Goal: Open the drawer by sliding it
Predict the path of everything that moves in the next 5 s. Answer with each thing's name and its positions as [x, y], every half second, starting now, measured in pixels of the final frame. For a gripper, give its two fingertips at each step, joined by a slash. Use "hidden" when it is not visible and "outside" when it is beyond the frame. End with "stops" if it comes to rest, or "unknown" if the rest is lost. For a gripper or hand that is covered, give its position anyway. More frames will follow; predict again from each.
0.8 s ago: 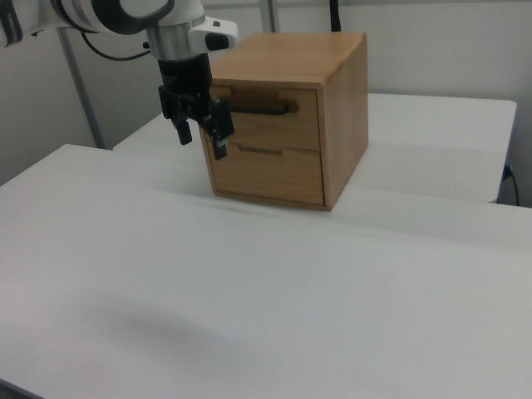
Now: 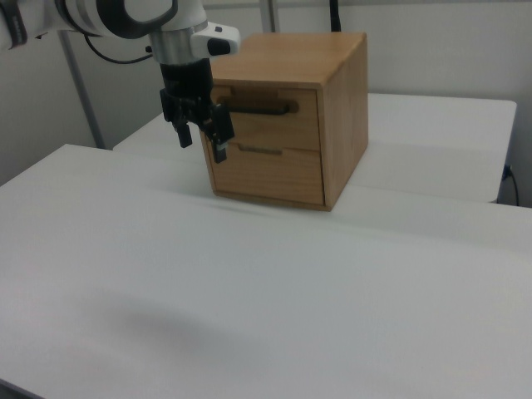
wooden drawer with black handle: [273, 103] [273, 103] [273, 103] [273, 103] [273, 103] [273, 103] [273, 103] [273, 103] [264, 113] [254, 124] [246, 135]
gripper: [221, 161]/[190, 148] [217, 152]/[197, 129] [232, 148]/[230, 117] [232, 139]/[237, 105] [235, 132]/[239, 101] [244, 126]/[248, 96] [259, 122]/[261, 105] [261, 118]/[262, 112] [255, 126]/[256, 120] [240, 143]/[241, 136] [224, 159]/[225, 152]

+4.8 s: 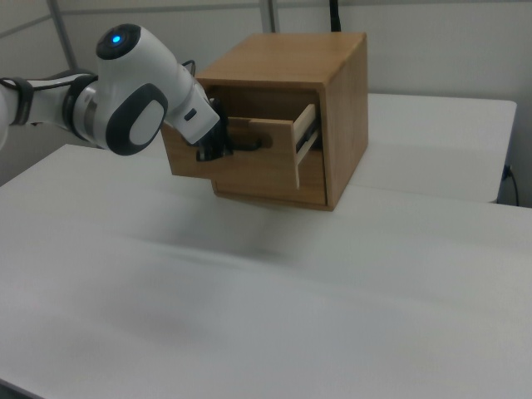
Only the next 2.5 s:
wooden drawer with black handle: [248, 132] [242, 140] [235, 148] stops
gripper: [230, 153]/[231, 147] [210, 171]/[211, 164] [190, 177]/[192, 150] [172, 169]/[164, 136] [166, 174]/[133, 163] [208, 164]/[175, 155]

